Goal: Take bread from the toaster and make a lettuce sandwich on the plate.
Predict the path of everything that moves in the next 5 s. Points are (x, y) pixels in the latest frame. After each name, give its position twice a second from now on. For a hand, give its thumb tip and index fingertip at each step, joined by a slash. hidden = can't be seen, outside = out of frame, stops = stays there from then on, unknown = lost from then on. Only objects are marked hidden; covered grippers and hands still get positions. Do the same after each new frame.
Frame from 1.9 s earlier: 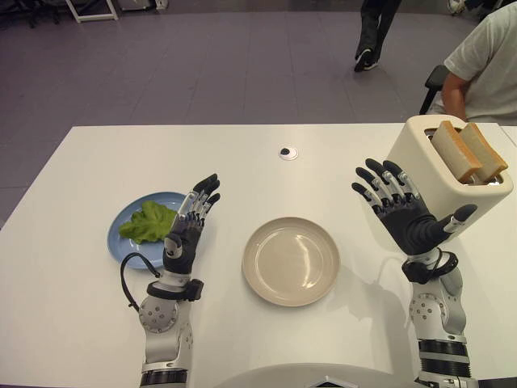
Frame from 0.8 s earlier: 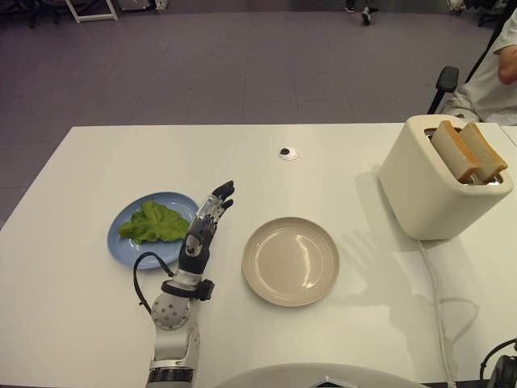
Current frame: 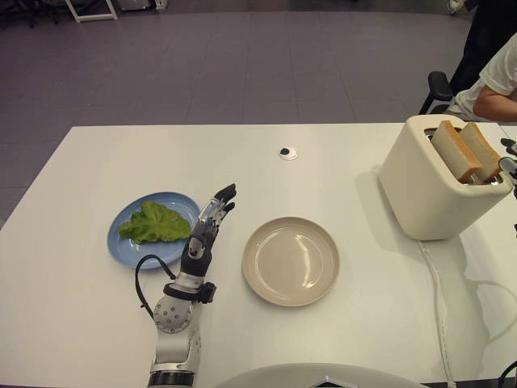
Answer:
white bread slice: (475, 159) (477, 158) (483, 146) (483, 105) (355, 150) (310, 203) (293, 251) (290, 261) stops
left robot hand: (195, 242)/(234, 185) (195, 242)/(234, 185) (195, 242)/(235, 185) (195, 242)/(236, 184) (196, 238)/(236, 182) (196, 237)/(236, 180) (196, 237)/(236, 180) (179, 218)/(194, 164) (173, 224)/(173, 178) (171, 238)/(160, 200) (162, 238)/(149, 208)
right robot hand: (500, 162)/(502, 141) (485, 168)/(498, 150) (492, 155)/(503, 138) (510, 119)/(514, 102) (379, 156)/(374, 136) (335, 221)/(316, 186) (322, 288)/(289, 234) (338, 271)/(304, 209) (343, 264)/(308, 203) stops

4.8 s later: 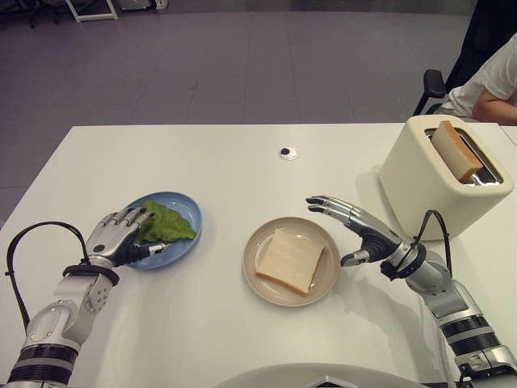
white bread slice: (452, 158) (452, 158) (452, 158) (452, 158) (452, 158) (452, 158) (452, 158) (452, 158) (456, 155) (425, 150) (387, 145)
green lettuce leaf: (157, 224) (151, 213) (146, 202) (197, 217) (286, 249) (305, 254) stops
left robot hand: (170, 246)/(153, 213) (152, 226)/(143, 200) (134, 206)/(133, 186) (184, 214)/(188, 198) (278, 240)/(286, 226) (300, 262)/(303, 218) (290, 254)/(285, 196) (258, 239)/(265, 187) (252, 238)/(262, 185) (251, 239)/(259, 186) (248, 239)/(255, 187)
right robot hand: (341, 264)/(308, 208) (343, 259)/(311, 203) (346, 255)/(314, 198) (355, 237)/(330, 183) (369, 209)/(355, 161) (371, 204)/(359, 157) (381, 206)/(365, 149) (453, 162)/(458, 118) (458, 161)/(474, 135) (428, 156)/(444, 133) (395, 146)/(410, 122)

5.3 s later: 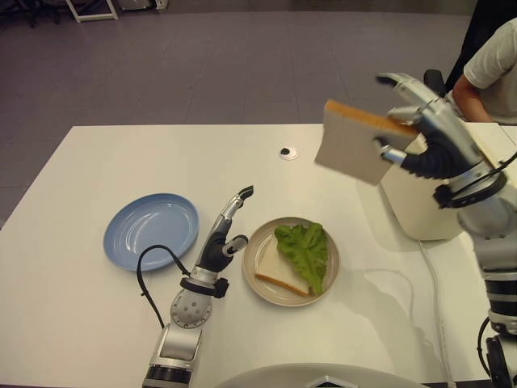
white bread slice: (289, 263) (287, 268) (284, 273) (282, 278) (283, 283) (285, 288) (286, 286) (288, 279) (290, 272) (292, 263) (285, 213)
white bread slice: (364, 142) (333, 182) (303, 223) (279, 256) (279, 262) (279, 268) (281, 266) (283, 259) (286, 251) (288, 243) (279, 196)
green lettuce leaf: (305, 254) (303, 256) (301, 258) (299, 260) (300, 264) (300, 268) (301, 267) (303, 261) (305, 255) (305, 247) (296, 201)
beige plate: (291, 261) (289, 265) (286, 268) (284, 272) (284, 277) (284, 282) (285, 280) (287, 275) (288, 269) (291, 260) (283, 210)
left robot hand: (246, 239)/(253, 188) (247, 239)/(254, 188) (248, 239)/(255, 188) (249, 239)/(256, 188) (250, 239)/(256, 188) (251, 239)/(257, 188) (248, 256)/(253, 214) (242, 284)/(247, 256) (236, 311)/(241, 298) (253, 315)/(258, 304) (263, 260)/(267, 249)
right robot hand: (376, 141)/(389, 116) (350, 198)/(350, 161) (324, 256)/(310, 206) (306, 305)/(278, 246) (316, 321)/(280, 265) (326, 337)/(282, 284) (342, 341)/(303, 299) (362, 337)/(335, 312) (383, 332)/(368, 325) (340, 333)/(327, 324) (304, 269)/(296, 259)

